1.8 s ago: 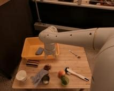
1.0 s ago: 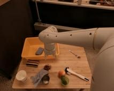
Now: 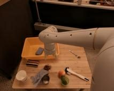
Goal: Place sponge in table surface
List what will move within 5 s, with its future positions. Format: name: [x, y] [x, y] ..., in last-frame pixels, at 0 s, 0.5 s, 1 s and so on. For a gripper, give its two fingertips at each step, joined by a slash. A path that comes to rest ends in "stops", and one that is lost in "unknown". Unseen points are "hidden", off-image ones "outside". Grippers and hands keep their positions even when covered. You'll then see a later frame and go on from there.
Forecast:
robot's right gripper: [45, 58]/[56, 58] [45, 58]/[56, 58] [44, 56]/[56, 55] [43, 46]/[53, 46] [42, 42]/[51, 45] [41, 41]/[50, 44] [40, 42]/[48, 45] [38, 44]/[47, 47] [37, 46]/[44, 48] [38, 47]/[46, 49] [37, 46]/[47, 49]

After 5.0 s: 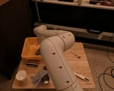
blue-gray sponge: [40, 51] [40, 51] [40, 51] [40, 51] [40, 51] [40, 51] [40, 51] [39, 51] [38, 49] [38, 44] [40, 42]
robot's right gripper: [37, 46]/[47, 49] [37, 48]/[47, 50] [37, 49]/[46, 51] [37, 49]/[46, 51] [37, 48]/[46, 51] [36, 48]/[46, 51] [38, 50]/[43, 51] [40, 51]/[41, 51] [40, 48]/[41, 48] [40, 43]/[41, 43] [42, 41]/[43, 41]

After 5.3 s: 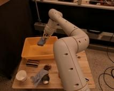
blue-gray sponge: [42, 42] [47, 42] [51, 43] [54, 44] [57, 46] [61, 48] [64, 53] [67, 57] [67, 58] [67, 59] [67, 59]
robot's right gripper: [45, 41]/[45, 41] [49, 41]/[50, 41] [53, 41]/[53, 41] [53, 41]/[53, 42] [57, 45]/[58, 45] [63, 46]/[64, 46] [67, 51]/[68, 51] [69, 55]/[70, 55] [69, 55]/[70, 55] [69, 57]/[70, 57] [67, 56]/[71, 57]

